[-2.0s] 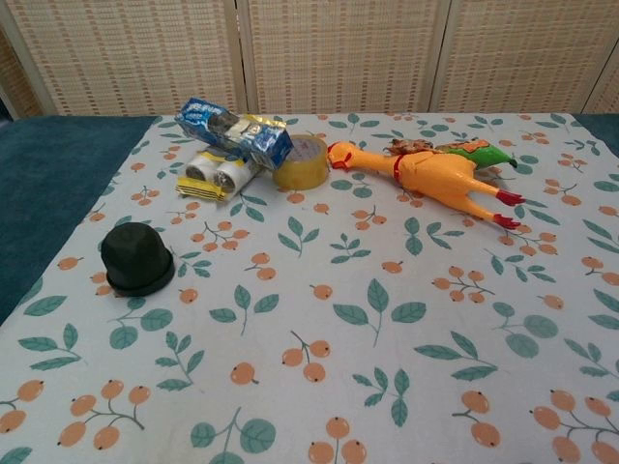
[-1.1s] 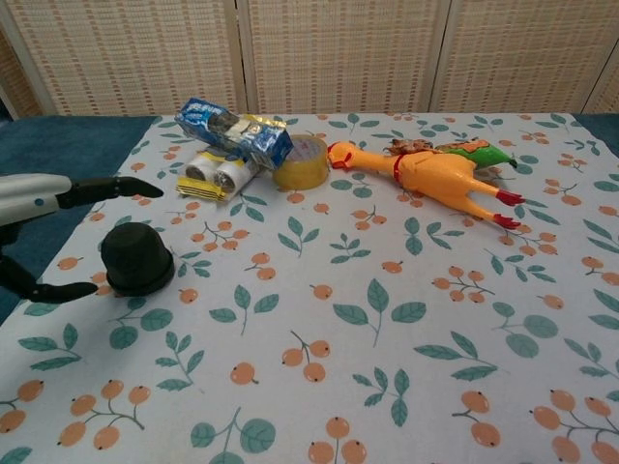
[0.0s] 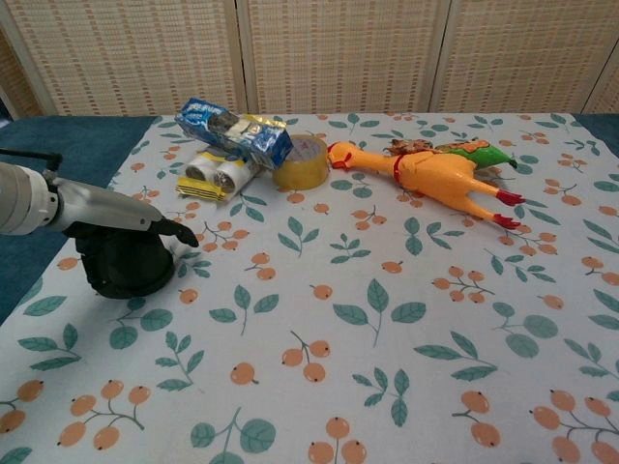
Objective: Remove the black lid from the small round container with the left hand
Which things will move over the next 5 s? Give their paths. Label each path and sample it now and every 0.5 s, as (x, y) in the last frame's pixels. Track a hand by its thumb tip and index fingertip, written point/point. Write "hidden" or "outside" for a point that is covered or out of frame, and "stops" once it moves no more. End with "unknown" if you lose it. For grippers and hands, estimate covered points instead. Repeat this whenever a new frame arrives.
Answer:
black dome-shaped lid: (133, 256) (120, 263) (114, 268) (103, 263) (108, 218) (112, 168) (124, 120) (108, 243) (101, 221) (80, 158) (170, 158)
round black container base: (139, 271) (125, 278) (121, 281) (111, 275) (117, 230) (119, 180) (133, 130) (117, 254) (108, 231) (91, 167) (204, 162)
left robot hand: (138, 293)/(197, 246) (126, 300)/(159, 270) (122, 304)/(161, 274) (112, 300)/(152, 267) (118, 257)/(161, 219) (118, 211)/(164, 168) (133, 162)/(184, 110) (116, 282)/(161, 246) (109, 257)/(149, 222) (92, 186)/(128, 152) (177, 155)/(219, 141)

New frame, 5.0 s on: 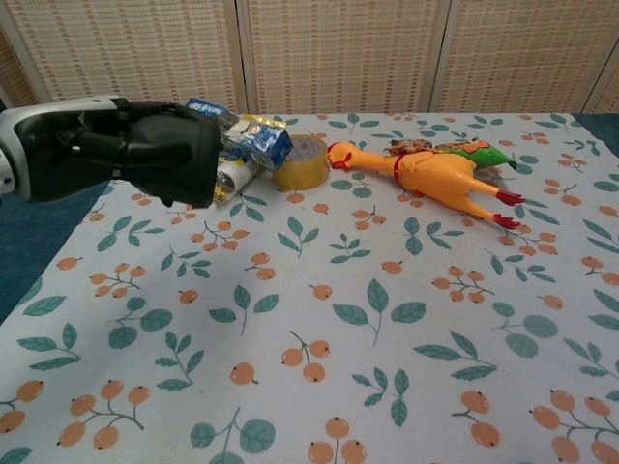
black dome-shaped lid: (170, 158) (104, 21) (135, 120) (85, 188) (87, 234) (100, 253) (106, 261) stops
round black container base: (204, 162) (116, 4) (163, 129) (91, 199) (93, 247) (108, 266) (114, 275) (114, 276) stops
left robot hand: (177, 155)/(219, 141) (73, 0)/(145, 14) (124, 128)/(171, 97) (94, 222)/(131, 188) (94, 268)/(136, 231) (103, 287)/(159, 232) (103, 296)/(163, 236) (104, 291)/(166, 228) (90, 274)/(158, 211) (71, 283)/(135, 223) (78, 279)/(136, 209)

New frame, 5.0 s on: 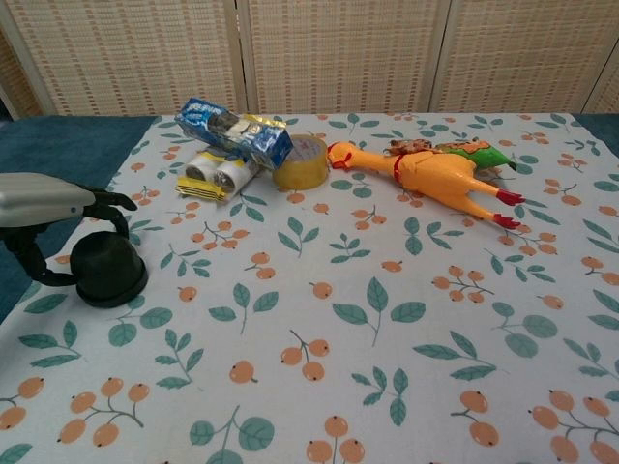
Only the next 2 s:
black dome-shaped lid: (106, 266) (114, 241) (83, 226) (48, 241) (57, 238)
round black container base: (112, 280) (125, 276) stops
left robot hand: (78, 279)/(136, 209) (85, 255)/(138, 180) (55, 241)/(102, 169) (19, 254)/(64, 189) outside

